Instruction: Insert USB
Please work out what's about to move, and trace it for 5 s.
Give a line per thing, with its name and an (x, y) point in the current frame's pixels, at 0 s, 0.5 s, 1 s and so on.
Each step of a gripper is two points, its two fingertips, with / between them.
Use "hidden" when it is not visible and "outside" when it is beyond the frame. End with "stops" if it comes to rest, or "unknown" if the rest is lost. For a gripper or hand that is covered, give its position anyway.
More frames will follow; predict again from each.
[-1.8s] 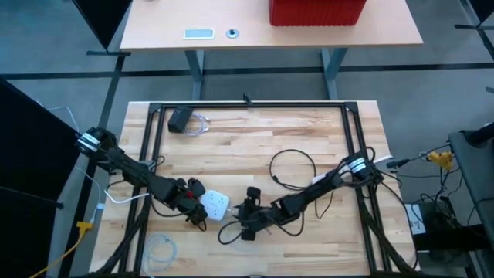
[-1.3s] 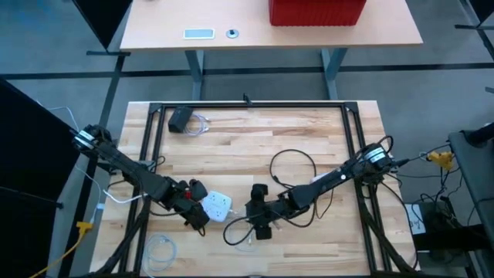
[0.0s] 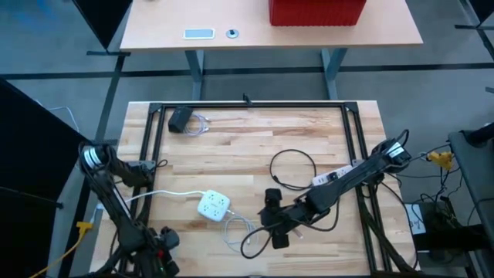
light blue USB cable: (160, 253) (160, 253) (160, 253) (164, 254) (205, 243) (212, 242) (213, 242) (214, 242) (214, 242) (214, 242) (218, 241)
left gripper: (165, 246)/(157, 252) (163, 239)/(155, 244) (161, 238)/(158, 240) (171, 238)/(169, 240) (205, 223)/(205, 225) (222, 222)/(222, 225) (223, 223)/(223, 225) (224, 223)/(224, 225) (224, 223)/(224, 226) (221, 218)/(222, 224) (212, 203)/(214, 210)
right gripper: (259, 213)/(262, 229) (256, 214)/(259, 229) (256, 214)/(259, 229) (251, 212)/(253, 229) (241, 217)/(242, 231) (231, 211)/(232, 225) (224, 216)/(226, 228) (219, 221)/(221, 229) (218, 223)/(220, 226) (221, 222)/(222, 225) (233, 219)/(234, 221)

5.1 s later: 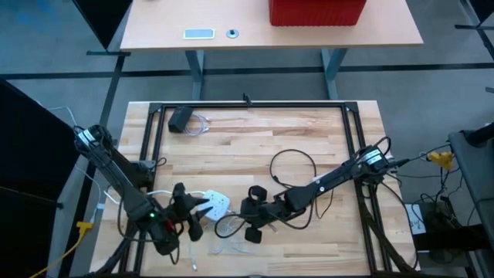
left gripper: (210, 200)/(213, 208) (223, 206)/(222, 219) (230, 212)/(231, 223) (232, 213)/(232, 223) (233, 214)/(233, 222) (234, 217)/(234, 222) (229, 222)/(229, 224) (220, 226)/(220, 229) stops
right gripper: (235, 218)/(236, 220) (235, 218)/(236, 220) (235, 219)/(236, 221) (235, 219)/(236, 221) (235, 219)/(236, 221) (235, 219)/(236, 221) (233, 220)/(234, 227) (226, 223)/(227, 235) (220, 224)/(221, 235) (218, 223)/(218, 232) (218, 225)/(218, 232)

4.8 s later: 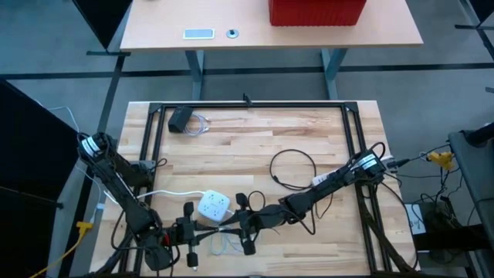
white USB cable: (239, 233) (239, 233) (239, 233) (239, 233) (241, 234) (243, 235) (247, 235) (248, 234) (250, 231) (250, 232) (250, 237)
left gripper: (219, 228)/(219, 230) (219, 228)/(219, 230) (219, 228)/(219, 230) (219, 228)/(219, 231) (206, 209)/(208, 215) (201, 202)/(202, 213) (205, 202)/(204, 214) (205, 202)/(204, 214) (206, 202)/(205, 214) (207, 204)/(206, 215) (206, 208)/(205, 218)
right gripper: (218, 225)/(218, 232) (218, 225)/(218, 231) (218, 226)/(218, 231) (218, 227)/(218, 230) (225, 222)/(225, 225) (229, 218)/(229, 220) (232, 215)/(232, 218) (234, 213)/(234, 215) (234, 212)/(234, 214) (234, 213)/(234, 215) (233, 216)/(233, 220)

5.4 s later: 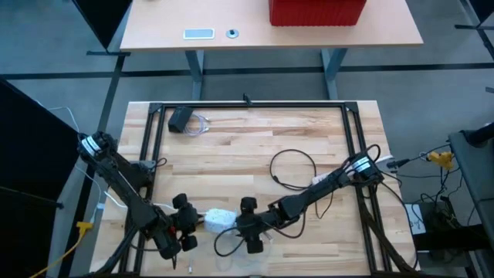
square white power strip: (221, 221) (207, 223) (193, 226) (180, 229) stops
light blue USB cable: (221, 250) (214, 254) (206, 257) (199, 261) (197, 261) stops
white USB cable: (252, 247) (242, 250) (232, 253) (222, 256) (221, 257) stops
left gripper: (207, 215)/(206, 222) (198, 219)/(197, 227) (189, 223)/(189, 231) (180, 228)/(180, 235) (190, 191)/(190, 199) (200, 154)/(200, 163) (210, 117)/(211, 127) (206, 113)/(208, 123) (205, 115)/(207, 121) (209, 117)/(209, 120) (214, 117)/(214, 119)
right gripper: (235, 222)/(235, 228) (222, 223)/(223, 230) (208, 223)/(210, 232) (194, 224)/(198, 234) (211, 212)/(214, 220) (228, 200)/(230, 207) (245, 188)/(245, 193) (243, 189)/(244, 194) (246, 187)/(247, 192) (249, 181)/(250, 186) (252, 174)/(253, 178)

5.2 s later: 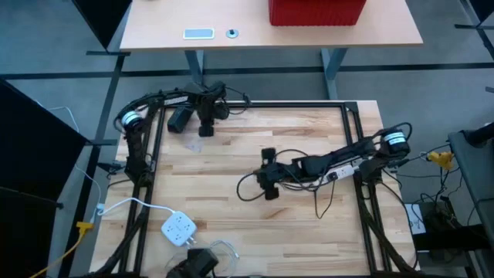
lavender USB cable: (199, 135) (212, 145) (220, 155) (227, 162) (230, 166) stops
left gripper: (216, 117)/(216, 119) (232, 128)/(232, 130) (244, 145)/(243, 148) (244, 146)/(244, 148) (245, 145)/(245, 148) (246, 144)/(245, 147) (246, 144)/(245, 147) (245, 140)/(245, 144) (245, 141)/(245, 145) (245, 142)/(245, 145) (238, 136)/(238, 142)
right gripper: (253, 171)/(254, 175) (248, 159)/(250, 164) (242, 155)/(243, 159) (245, 152)/(245, 157) (246, 149)/(245, 153) (245, 145)/(244, 149) stops

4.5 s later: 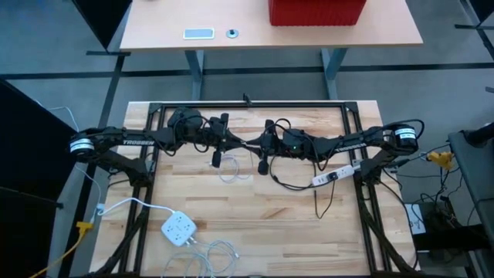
lavender USB cable: (231, 167) (231, 167) (231, 167) (231, 167) (232, 168) (232, 168) (233, 169) (233, 169) (238, 170) (243, 171) (244, 171)
black charging block: (180, 120) (180, 120) (180, 120) (188, 127) (196, 135) (205, 140) (212, 141) (214, 143) (220, 143) (227, 144) (233, 143)
left gripper: (245, 142)/(245, 145) (238, 136)/(238, 142) (188, 115)/(179, 126) (192, 121)/(185, 134) (197, 128)/(191, 141) (203, 132)/(200, 147) (209, 133)/(210, 150) (210, 134)/(211, 151) (214, 135)/(217, 152) (219, 136)/(224, 152) (228, 134)/(229, 152)
right gripper: (242, 143)/(242, 146) (244, 146)/(244, 148) (244, 148)/(244, 150) (245, 149)/(245, 151) (246, 150)/(246, 152) (246, 151)/(246, 153) (247, 151)/(247, 153) (248, 151)/(248, 154) (248, 151)/(248, 153) (248, 151)/(248, 153) (252, 154)/(252, 157)

